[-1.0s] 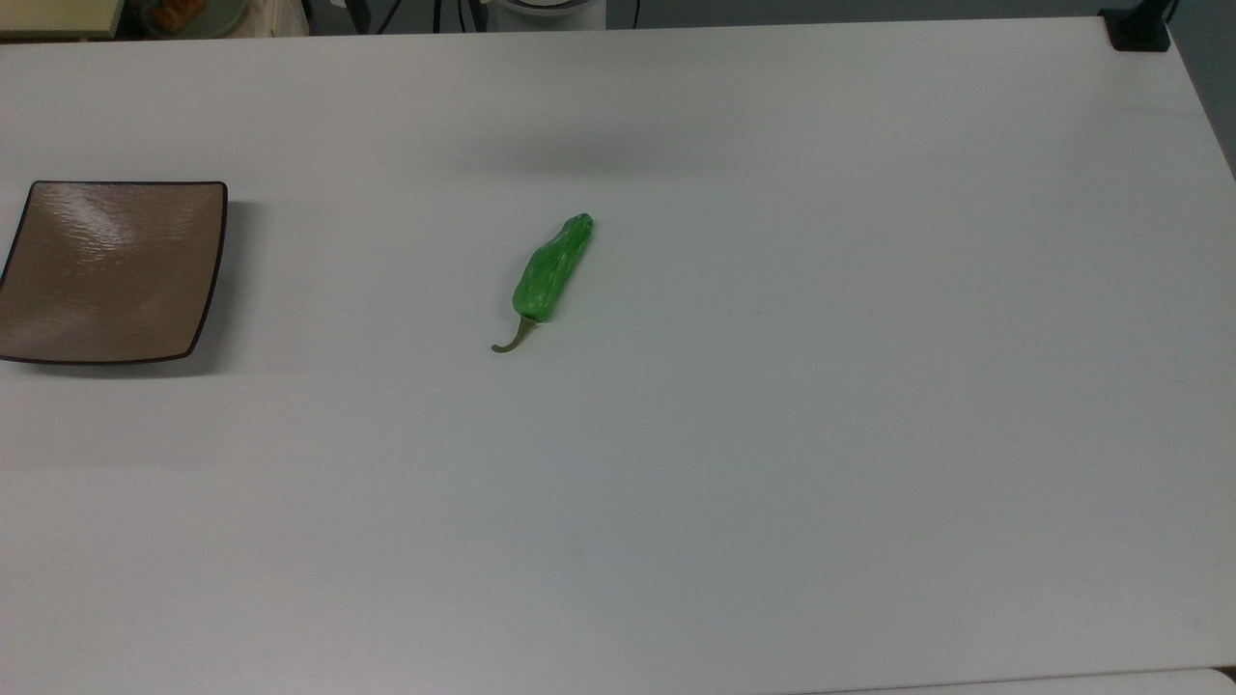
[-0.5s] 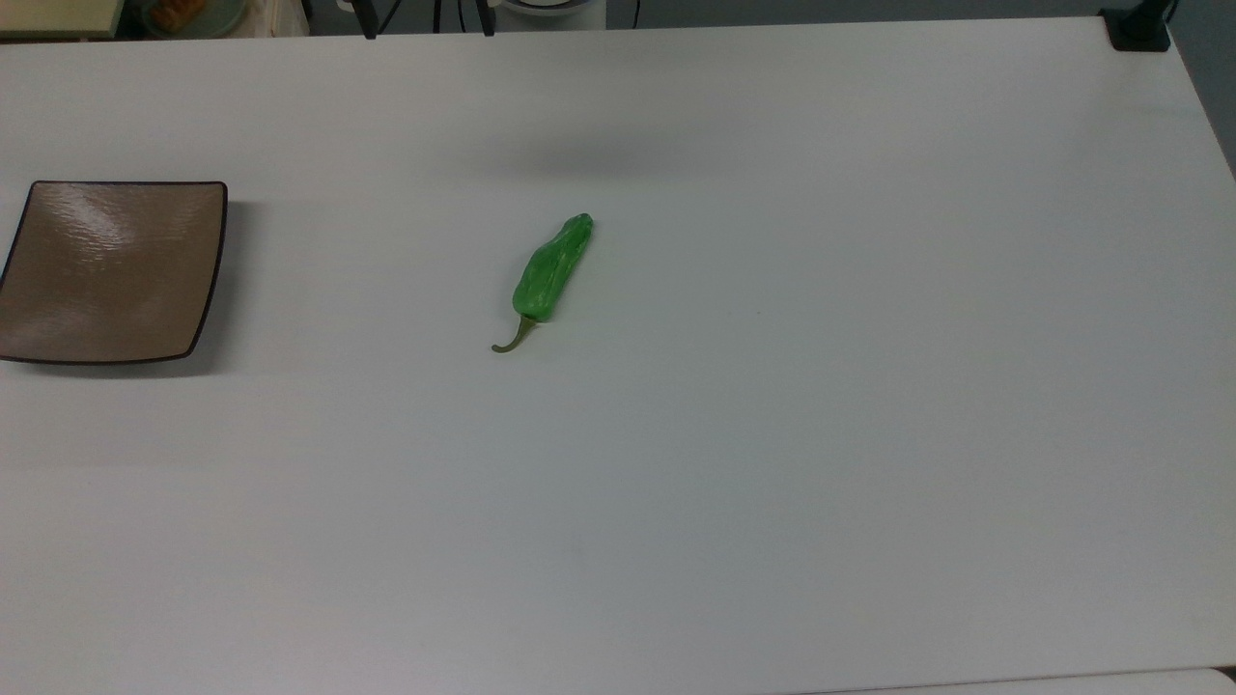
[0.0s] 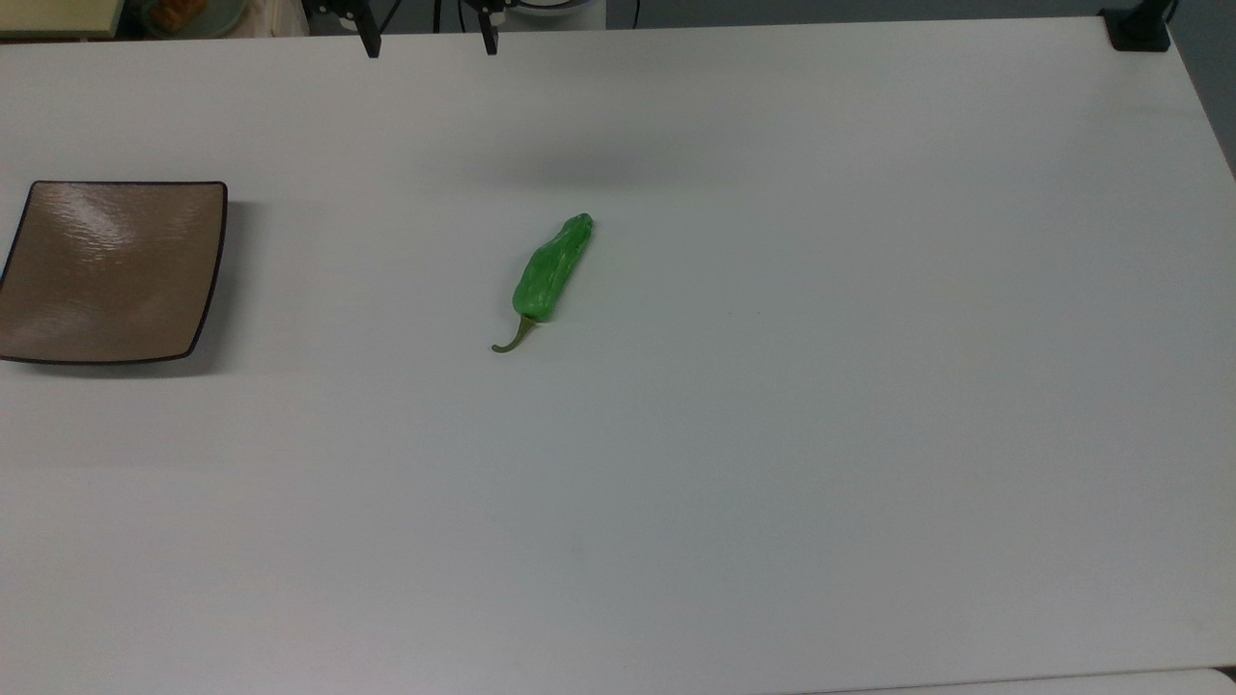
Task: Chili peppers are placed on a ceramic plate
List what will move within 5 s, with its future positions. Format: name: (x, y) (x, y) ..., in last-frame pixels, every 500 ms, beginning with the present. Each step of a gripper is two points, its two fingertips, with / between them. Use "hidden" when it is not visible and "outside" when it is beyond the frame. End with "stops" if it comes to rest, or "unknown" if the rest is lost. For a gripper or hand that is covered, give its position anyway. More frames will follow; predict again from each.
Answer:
green chili pepper: (550, 272) (550, 272) (550, 272) (550, 272) (550, 272) (551, 273) (553, 277) (523, 271) (434, 240) (329, 233) (235, 244)
gripper: (381, 52)/(486, 47) (420, 121)/(519, 114) (464, 186)/(554, 178) (491, 234)/(573, 227) (510, 279)/(586, 287) (530, 288)/(583, 294) (543, 293)/(574, 297) (516, 294)/(549, 297) (418, 253)/(453, 255) (311, 242)/(347, 244) (219, 266)/(255, 269)

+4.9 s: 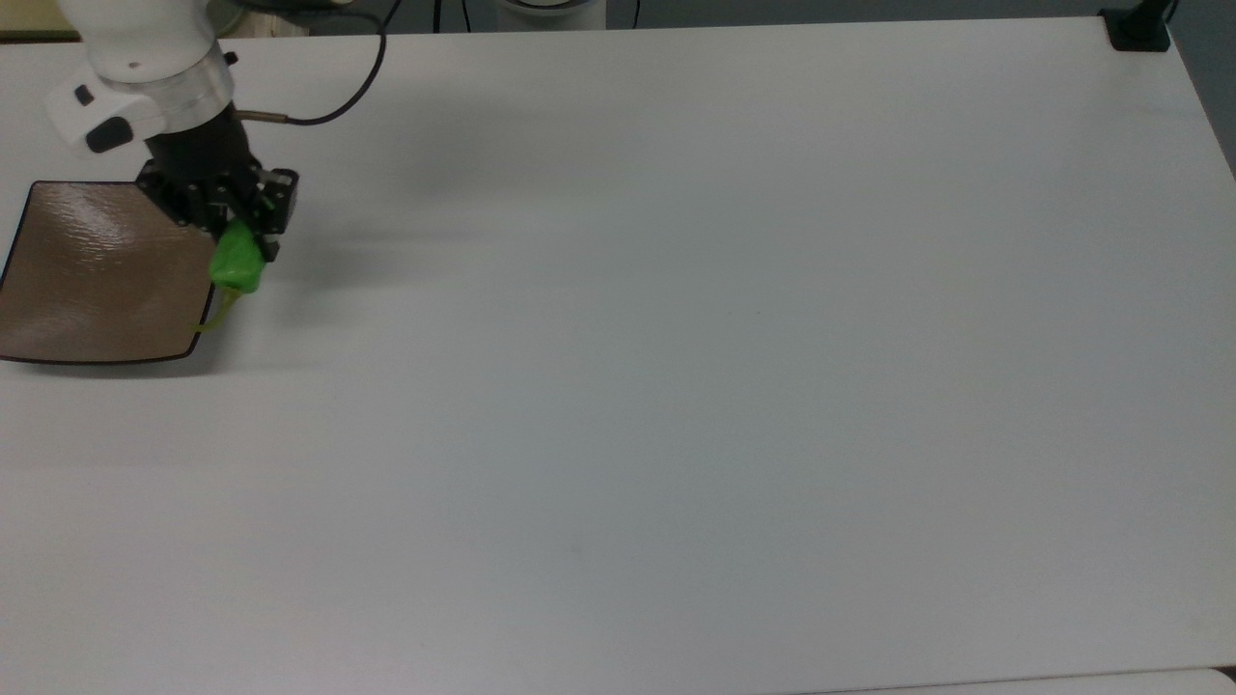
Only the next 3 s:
green chili pepper: (249, 241) (181, 256) (94, 270) (131, 268) (118, 268) stops
gripper: (237, 259)/(274, 261) (166, 273)/(203, 277) (125, 261)/(213, 272) (154, 240)/(238, 257) (224, 143)/(315, 152) (304, 88)/(404, 89) (359, 90)/(465, 91)

